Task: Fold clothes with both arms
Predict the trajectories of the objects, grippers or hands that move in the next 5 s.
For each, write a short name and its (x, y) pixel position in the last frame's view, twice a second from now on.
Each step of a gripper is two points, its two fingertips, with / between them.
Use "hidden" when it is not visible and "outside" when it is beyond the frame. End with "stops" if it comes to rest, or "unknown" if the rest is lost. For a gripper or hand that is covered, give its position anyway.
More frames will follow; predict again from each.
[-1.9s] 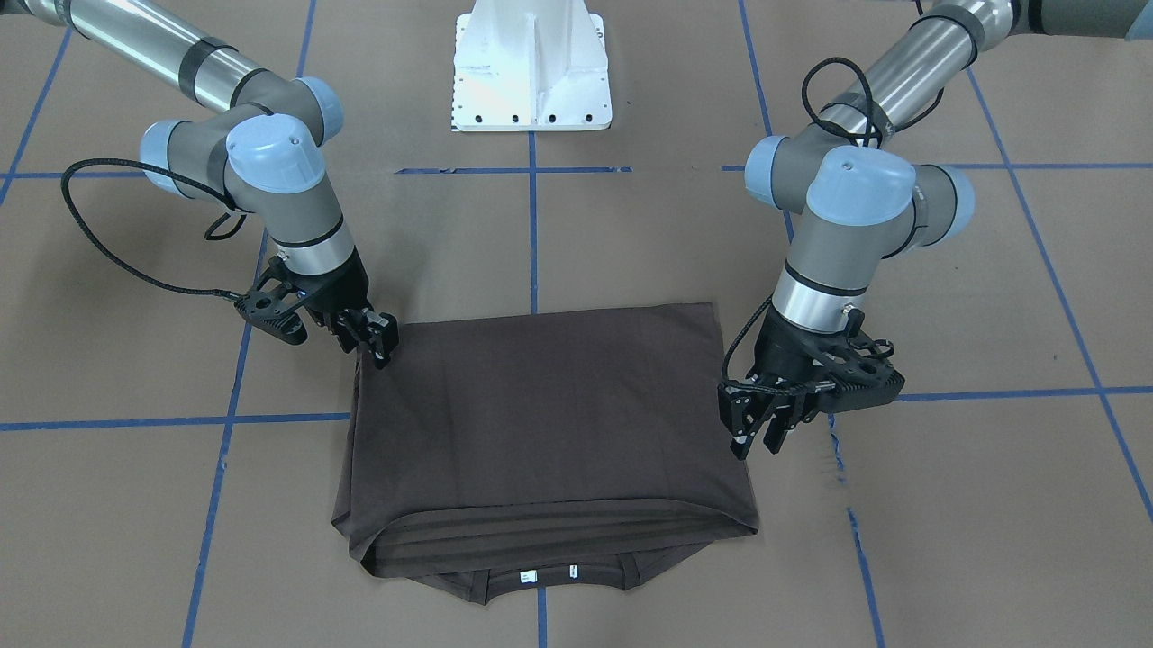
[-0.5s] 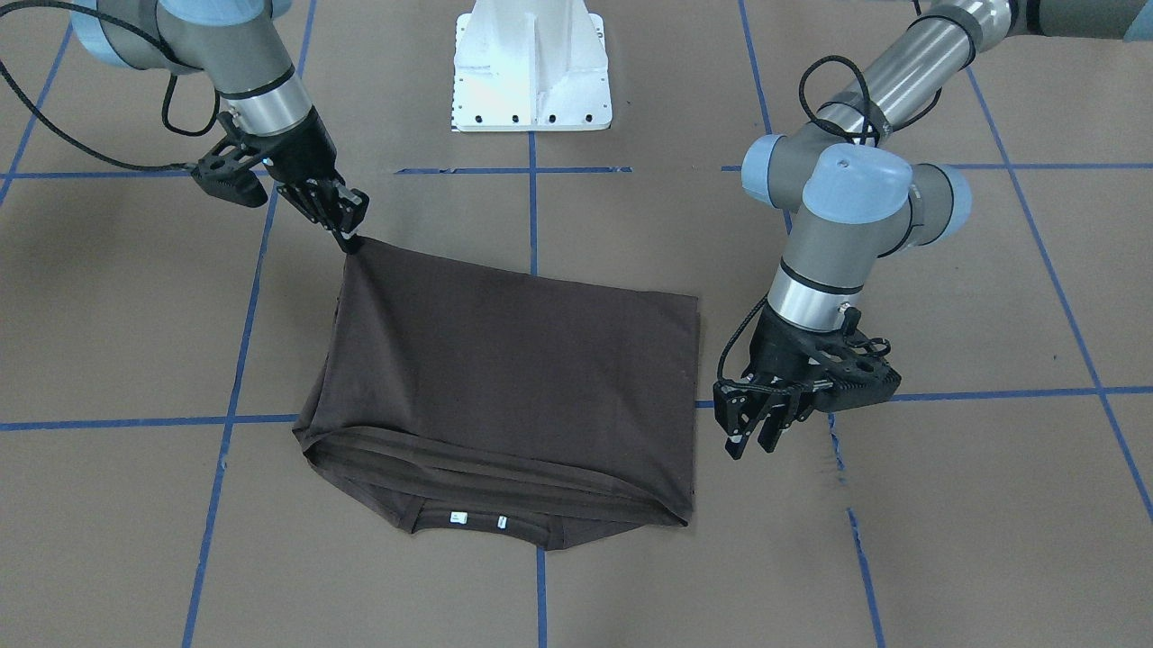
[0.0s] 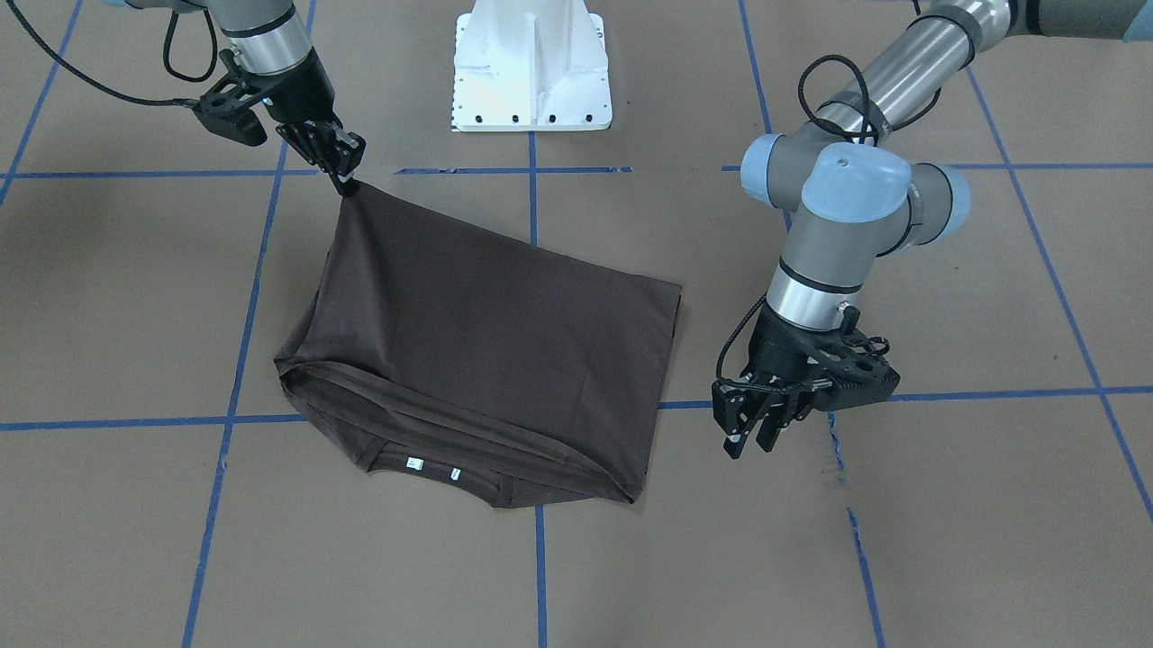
dark brown T-shirt: (483, 349) (466, 318) (449, 286) (436, 263) (436, 263) (436, 263) (439, 265) (442, 269) (448, 275) (493, 329) (539, 384)
robot's left gripper: (756, 442)/(726, 448) (694, 364)/(667, 368) (639, 282)/(611, 284) (630, 218)/(600, 224) (629, 215)/(601, 222) (631, 224)/(608, 230) (633, 233)/(613, 238) (626, 236)/(613, 240) (632, 252)/(632, 252) (684, 352)/(683, 352) (695, 525)/(694, 526)
robot's right gripper: (338, 180)/(338, 180) (341, 134)/(341, 134) (356, 94)/(333, 87) (355, 108)/(305, 90) (331, 142)/(284, 121) (332, 147)/(285, 126) (332, 149)/(285, 128) (332, 149)/(284, 128) (332, 148)/(285, 128) (349, 144)/(302, 126) (361, 147)/(314, 130)

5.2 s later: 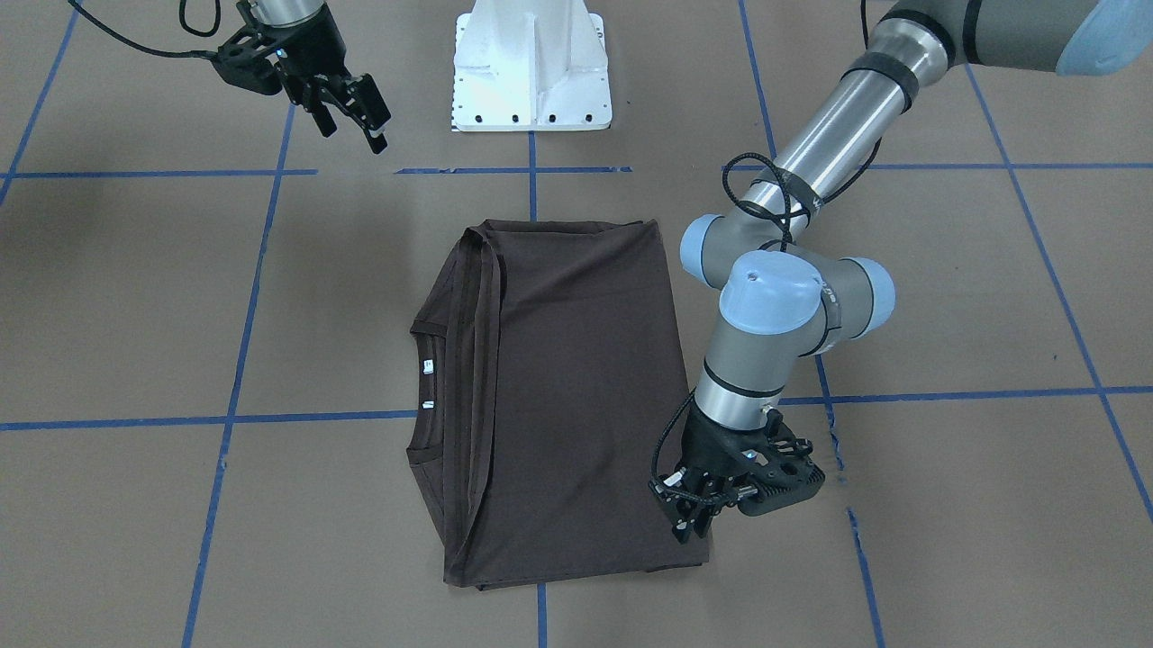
robot's left gripper: (695, 535)/(690, 537) (731, 439)/(702, 443) (737, 426)/(708, 429) (739, 425)/(711, 428) (740, 424)/(712, 428) (741, 424)/(713, 427) (740, 423)/(712, 427) (739, 422)/(711, 427) (738, 422)/(711, 426) (738, 421)/(710, 426) (725, 410)/(698, 415)
robot's right gripper: (378, 152)/(331, 136) (465, 207)/(415, 192) (500, 237)/(442, 233) (488, 258)/(429, 260) (419, 239)/(359, 241) (473, 234)/(421, 226) (490, 246)/(459, 233) (490, 253)/(459, 240) (483, 254)/(463, 245) (474, 250)/(473, 249) (471, 241)/(469, 240)

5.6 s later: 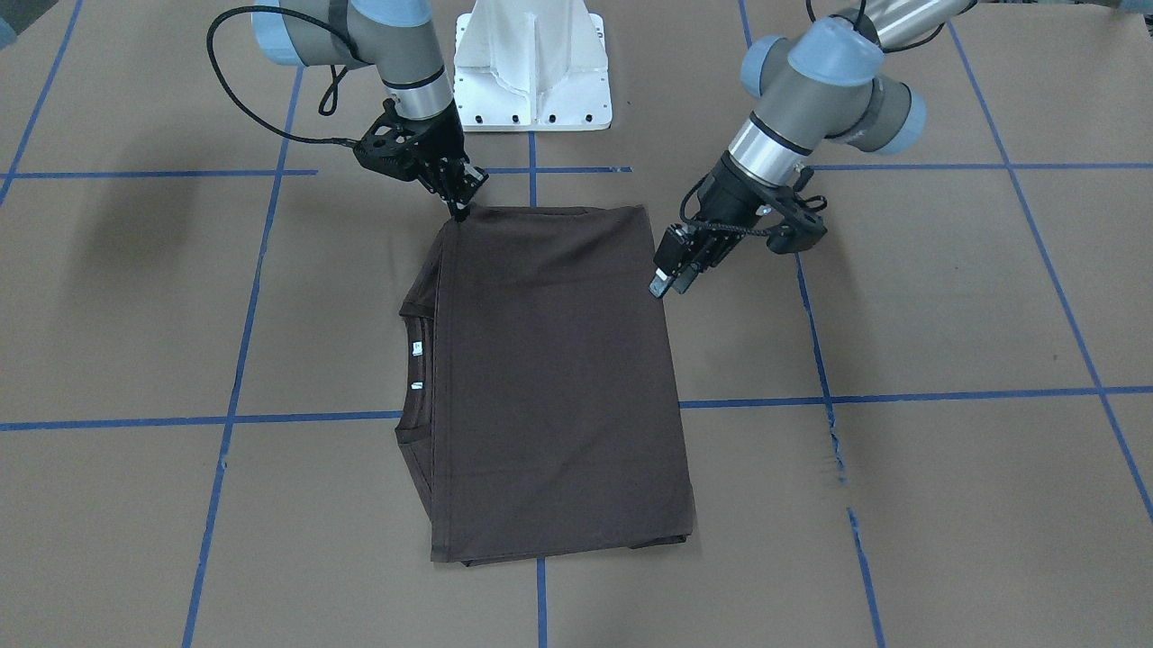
dark brown T-shirt: (546, 385) (545, 383) (544, 382) (543, 381) (542, 380) (542, 378) (536, 355) (526, 311) (519, 295) (514, 283) (515, 329)
robot's left gripper: (672, 283)/(651, 288) (644, 221)/(623, 229) (645, 219)/(624, 228) (645, 216)/(624, 225) (648, 212)/(626, 221) (637, 214)/(631, 217) (639, 194)/(639, 194) (610, 150)/(609, 150) (593, 103)/(592, 103) (600, 165)/(599, 165) (622, 251)/(621, 252)
robot's right gripper: (461, 220)/(460, 219) (461, 217)/(460, 217) (461, 216)/(460, 216) (462, 214)/(461, 213) (462, 213)/(461, 212) (462, 213)/(460, 213) (448, 207)/(447, 207) (440, 157)/(439, 157) (424, 117)/(423, 117) (426, 183)/(425, 183) (429, 266)/(428, 265)

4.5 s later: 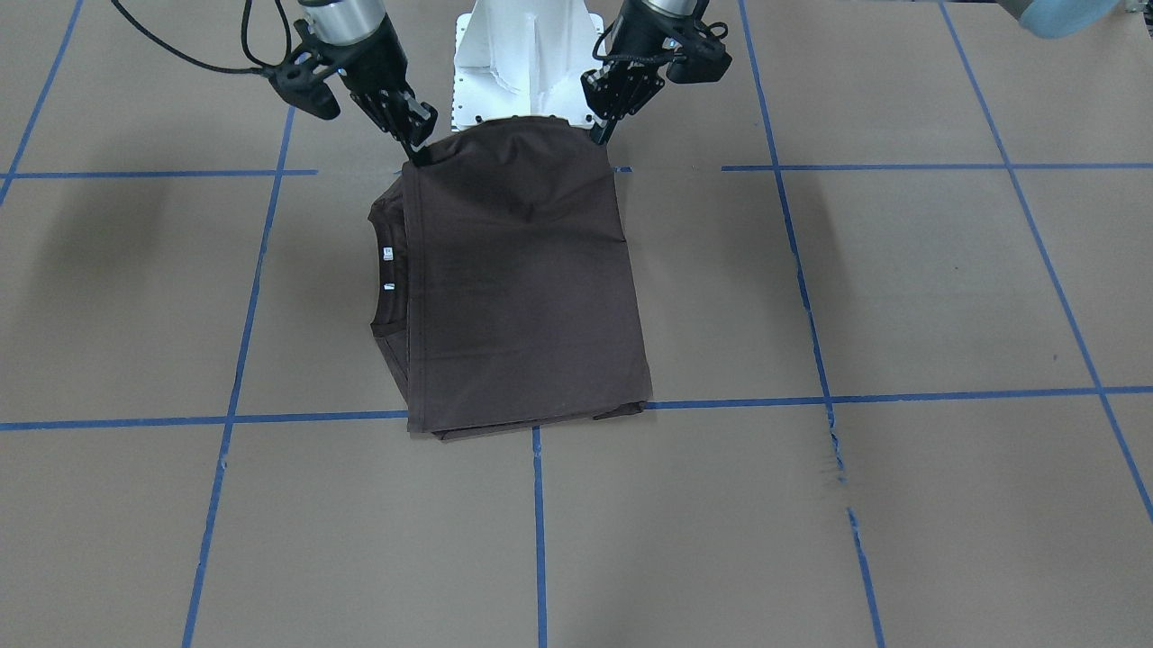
dark brown T-shirt: (513, 283) (515, 330) (514, 340) (513, 346) stops
robot's left gripper: (600, 167)/(600, 167) (623, 254)/(622, 254) (643, 334)/(642, 334) (683, 418)/(664, 423) (708, 378)/(649, 387) (720, 341)/(658, 340) (671, 320)/(616, 321) (590, 319)/(585, 318) (585, 360)/(585, 360) (629, 478)/(629, 478) (708, 494)/(707, 494)
robot's right gripper: (426, 186)/(425, 186) (429, 268)/(428, 267) (439, 345)/(437, 344) (443, 423)/(427, 412) (437, 433)/(387, 402) (428, 379)/(395, 362) (403, 345)/(403, 345) (315, 353)/(314, 352) (286, 353)/(278, 350) (279, 351)/(270, 348) (261, 358)/(248, 353)

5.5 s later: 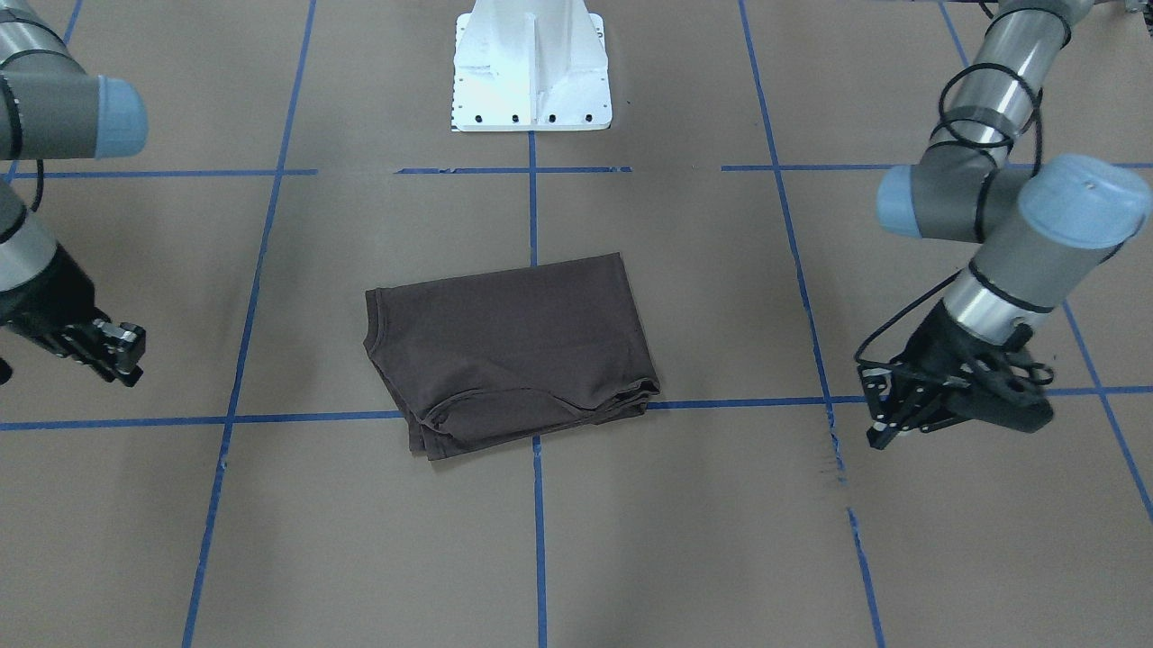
robot's left gripper: (871, 444)/(870, 443) (1114, 384)/(1111, 383) outside outside outside outside outside outside outside outside outside
robot's right gripper: (144, 380)/(126, 376) outside outside outside outside outside outside outside outside outside outside

